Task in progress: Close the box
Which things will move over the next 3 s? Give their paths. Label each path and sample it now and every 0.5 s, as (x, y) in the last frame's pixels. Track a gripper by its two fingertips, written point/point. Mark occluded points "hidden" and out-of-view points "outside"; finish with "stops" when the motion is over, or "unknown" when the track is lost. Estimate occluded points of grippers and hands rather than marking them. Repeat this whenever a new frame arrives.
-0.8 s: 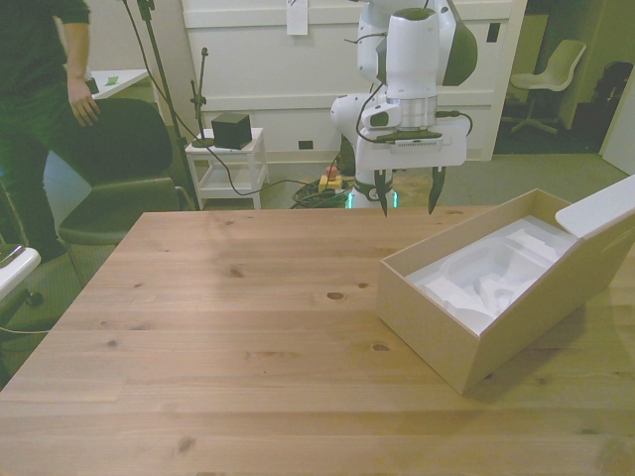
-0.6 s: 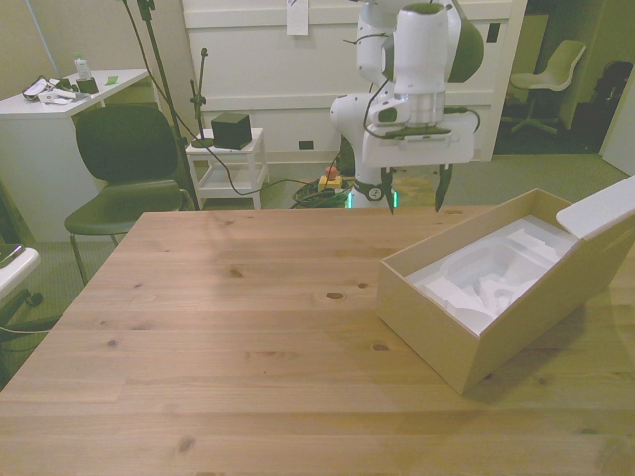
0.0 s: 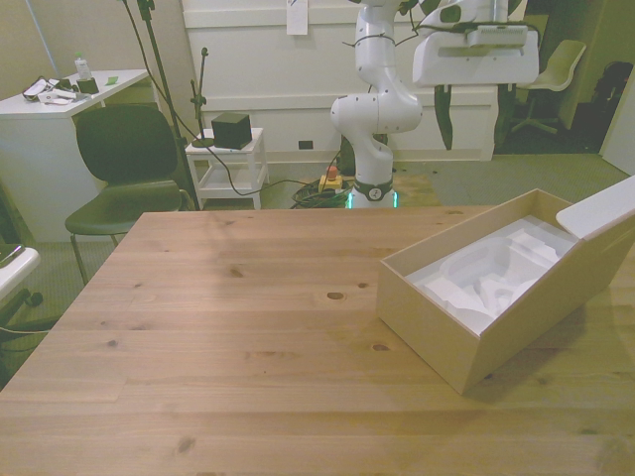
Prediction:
cardboard box with hinged lid: (510, 283) (510, 283) (510, 283) (510, 283) (511, 281) (517, 265) (522, 254)
gripper: (446, 149)/(491, 147) (506, 101)/(549, 103) (583, 85)/(619, 92) outside outside outside (574, 132)/(628, 137)

